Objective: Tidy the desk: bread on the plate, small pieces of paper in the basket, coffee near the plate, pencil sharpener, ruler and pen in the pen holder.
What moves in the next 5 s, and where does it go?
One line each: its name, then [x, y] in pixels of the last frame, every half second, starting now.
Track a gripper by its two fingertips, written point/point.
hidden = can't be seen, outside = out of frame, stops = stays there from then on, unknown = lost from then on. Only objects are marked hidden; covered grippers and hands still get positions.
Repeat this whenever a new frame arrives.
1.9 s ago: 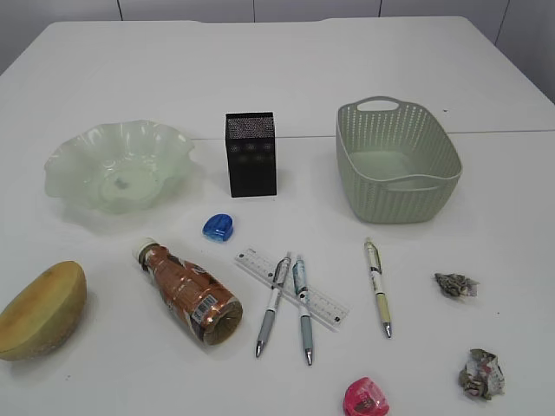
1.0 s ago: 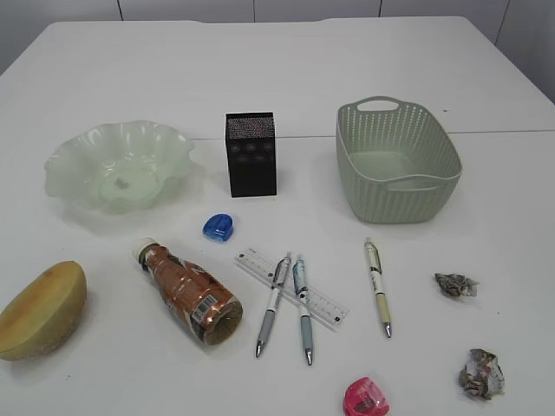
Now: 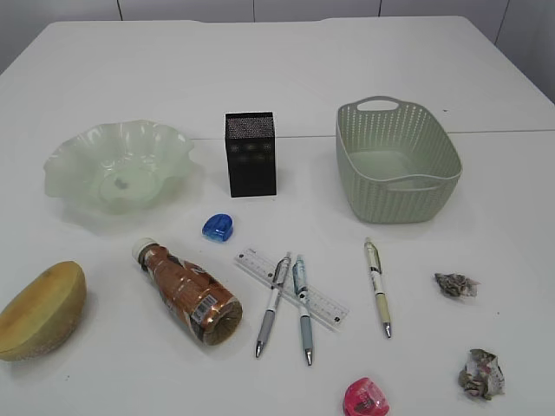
golden bread roll: [42, 310] [42, 310] [42, 310] [42, 310] [42, 310] [42, 314] [53, 229] [96, 142] [119, 154] [134, 159] [149, 163]
robot's left gripper: outside outside outside/[17, 276] [19, 279]/[70, 291] [38, 292]/[86, 305] [50, 307]/[84, 317] [62, 264]/[90, 268] [98, 133]/[125, 131] [118, 152]/[149, 149] [105, 152]/[149, 146] [55, 132]/[94, 133]

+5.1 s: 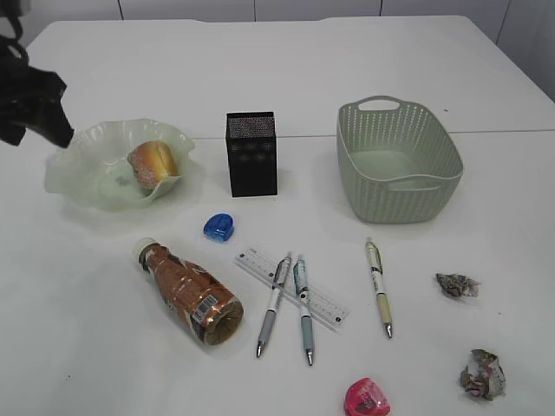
small crumpled paper: [456, 285] [456, 285] [456, 285] [456, 285] [456, 285] [452, 285] [446, 272] [433, 204] [408, 144] hidden hidden
robot's left gripper: [46, 143]/[85, 144] [9, 223]/[52, 224] outside/[33, 214] outside/[33, 214] outside/[33, 214] outside/[33, 214] outside/[33, 214] outside/[35, 209] outside/[37, 208] stops
robot's right gripper: outside [509, 272]/outside [449, 286]/[500, 281] [434, 287]/[483, 282] [431, 296]/[478, 291] [439, 289]/[460, 287] [450, 288]/[451, 288] [440, 216]/[440, 216] [405, 138]/[405, 138] [382, 143]/[416, 144] [404, 146]/[448, 145]

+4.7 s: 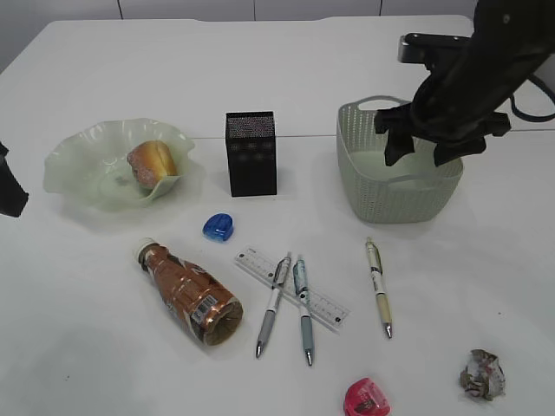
larger crumpled paper ball: [482, 374] [482, 374] [482, 374] [482, 374] [482, 374] [482, 374] [484, 375] [487, 377] [485, 361] [458, 258] [419, 133]
robot's right gripper: [387, 159]/[429, 159] [422, 151]/[468, 148] [463, 304]/[512, 293] [482, 368]/[528, 350] [473, 383]/[515, 364] [466, 385]/[505, 367] [467, 383]/[504, 365] [468, 393]/[504, 374] [480, 385]/[491, 380] [442, 265]/[451, 262] [408, 102]/[418, 99]

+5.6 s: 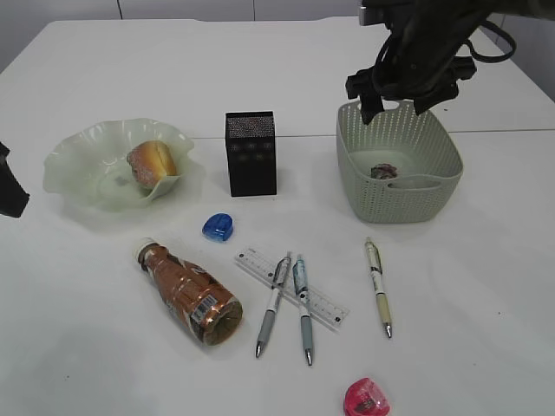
larger crumpled paper ball: [384, 175] [406, 181] stops
brown coffee bottle: [191, 293] [191, 293] [191, 293] [191, 293] [191, 293] [191, 293] [191, 293] [191, 293] [188, 294] [176, 286] [144, 243]
robot's left gripper: outside/[38, 207] outside/[39, 203] [71, 200]/[108, 192] [199, 207]/[238, 187] [180, 257]/[217, 235] [189, 285]/[228, 244] [176, 290]/[210, 247] [181, 314]/[217, 274] [192, 327]/[227, 288] [196, 323]/[222, 297] [150, 251]/[184, 256]
robot's right gripper: [366, 117]/[411, 109] [382, 145]/[426, 138] [430, 189]/[477, 177] [479, 216]/[532, 200] [509, 247]/outside [518, 264]/outside [518, 263]/outside [517, 262]/outside [517, 262]/outside [515, 259]/outside [513, 257]/outside

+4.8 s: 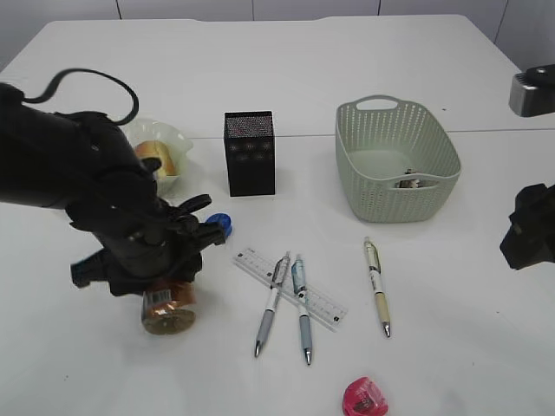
brown coffee bottle: [166, 277] [122, 208] [117, 192] [121, 187] [102, 154] [111, 140] [123, 160] [134, 184] [145, 208] [154, 207] [152, 209]
robot's left gripper: [178, 300]/[209, 286] [128, 215]/[159, 232] [115, 197]/[142, 217] [101, 203]/[129, 222] [104, 166]/[133, 177] [112, 160]/[141, 170] [118, 144]/[143, 153] [136, 208]/[158, 215] [147, 238]/[168, 246] [154, 235]/[176, 245] [152, 233]/[177, 246]
robot's right gripper: [514, 258]/outside [513, 257]/outside [512, 265]/outside [512, 271]/outside [511, 277]/outside [511, 277]/outside [502, 265]/outside [500, 261]/[553, 247] [500, 261]/[553, 247] [498, 257]/[551, 243] [497, 254]/[549, 241]

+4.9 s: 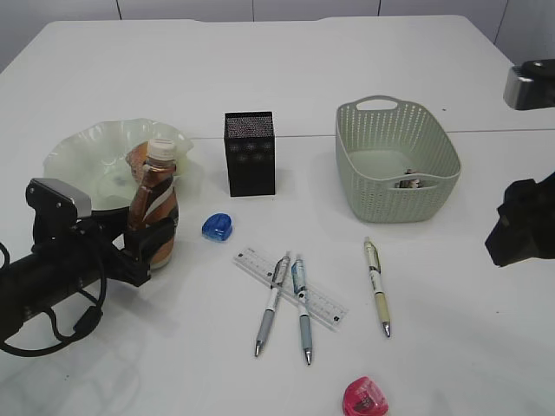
brown coffee bottle: [154, 207] [143, 216] [137, 217] [136, 212] [137, 218] stops
robot's left gripper: [153, 234]/[177, 246] [146, 234]/[174, 249] [140, 224]/[168, 241] [140, 215]/[168, 232] [141, 238]/[170, 254] [137, 223]/[171, 243] [125, 171]/[162, 192] [59, 97]/[105, 110] outside/[37, 146] outside outside
robot's right gripper: [497, 254]/[549, 241] [496, 253]/[549, 240] [497, 253]/[550, 239] [498, 253]/[550, 239] [498, 253]/[550, 239] [501, 253]/[553, 238] [502, 253]/[553, 237] [504, 252]/outside [502, 252]/[553, 237] [503, 267]/outside [438, 314]/[485, 289]

